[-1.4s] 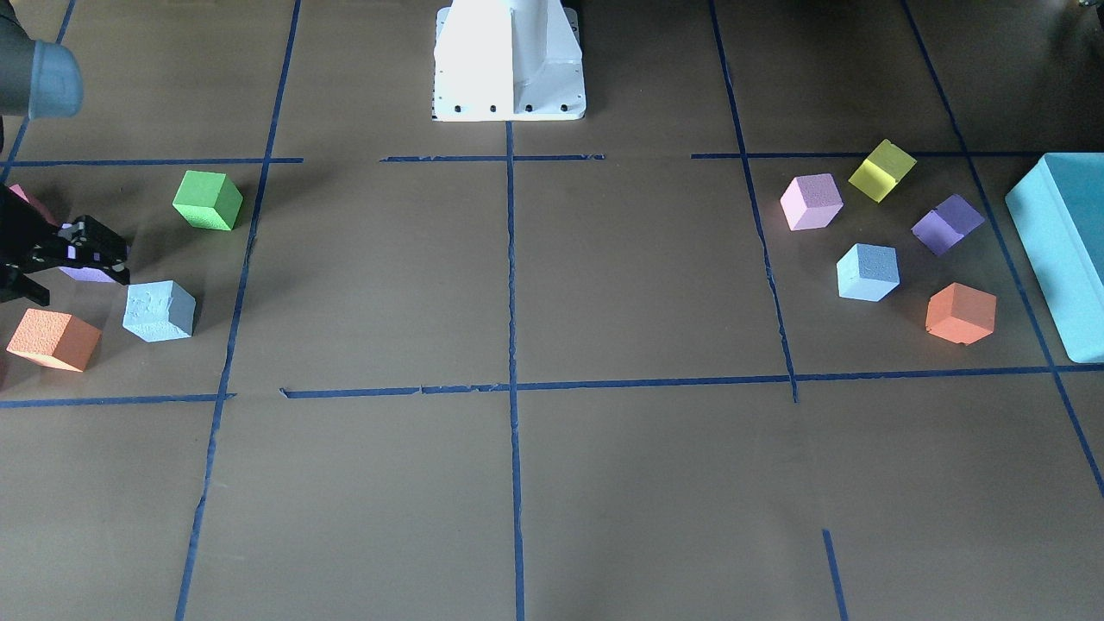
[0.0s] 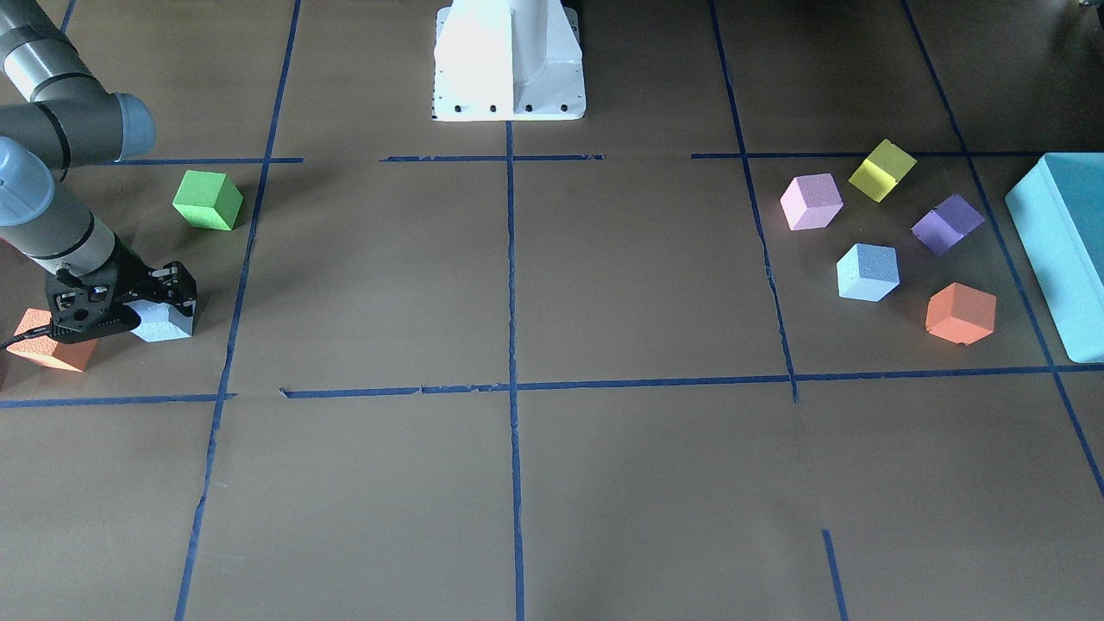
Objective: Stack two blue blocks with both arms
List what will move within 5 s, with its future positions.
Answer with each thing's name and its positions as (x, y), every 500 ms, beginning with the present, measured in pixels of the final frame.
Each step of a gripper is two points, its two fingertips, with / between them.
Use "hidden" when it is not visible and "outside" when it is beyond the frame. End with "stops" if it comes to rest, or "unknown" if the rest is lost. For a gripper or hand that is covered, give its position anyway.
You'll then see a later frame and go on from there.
light blue block: (159, 310) (291, 301) (423, 291) (498, 282) (511, 278) stops
robot's left gripper: outside outside outside outside outside outside outside (1065, 216)/(999, 199) (985, 233)/(921, 223) (932, 261)/(873, 251) (904, 276)/(847, 268)
robot's right gripper: (192, 311)/(135, 324) (270, 314)/(233, 322) (458, 306)/(422, 307) (524, 283)/(490, 282) (545, 278)/(493, 276) (508, 300)/(441, 301) (219, 310)/(138, 329) outside outside stops

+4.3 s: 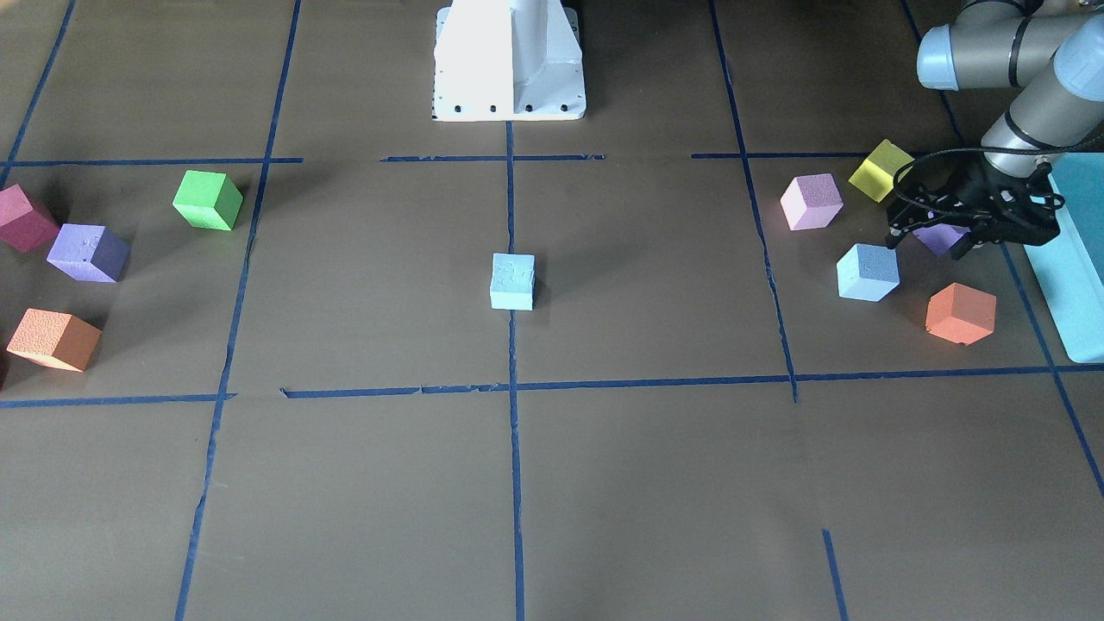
light blue block: (868, 273) (868, 273) (808, 274) (741, 276) (675, 277) (613, 272) (553, 265) (515, 261) stops
robot's left gripper: (952, 254)/(891, 244) (913, 270)/(856, 260) (891, 280)/(840, 273) (860, 283)/(827, 277) (717, 287)/(680, 284) (561, 270)/(523, 268) (532, 260)/(496, 258) (535, 265)/(499, 263) (545, 259)/(483, 256) (606, 262)/(540, 256) (901, 291)/(829, 272)

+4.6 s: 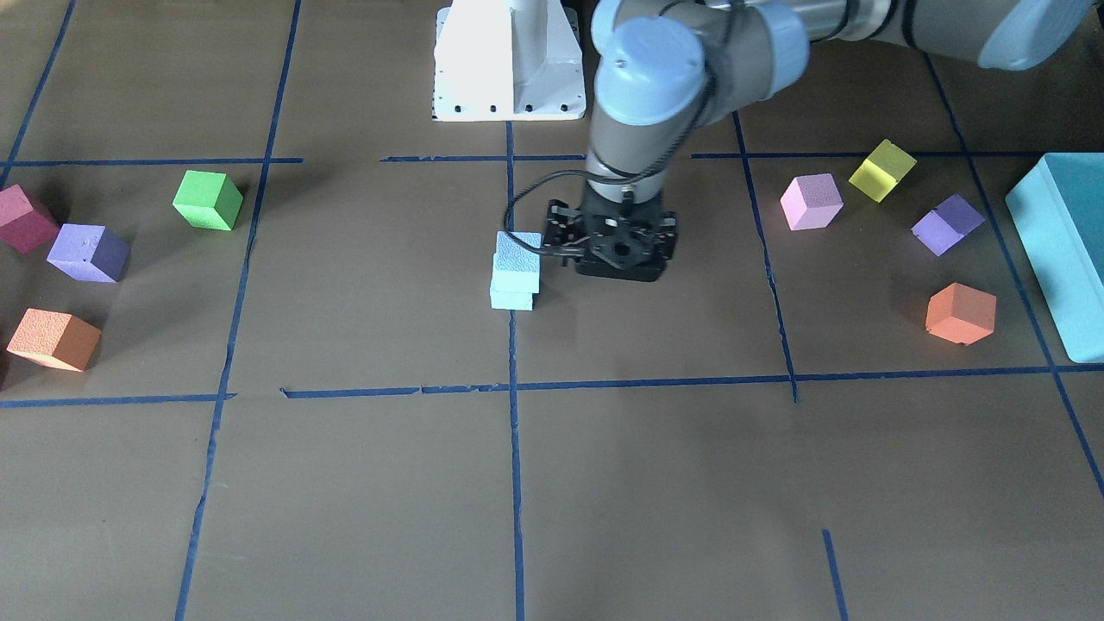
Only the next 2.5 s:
robot's left gripper: (634, 266)/(567, 258) (956, 288)/(883, 268) outside outside stops

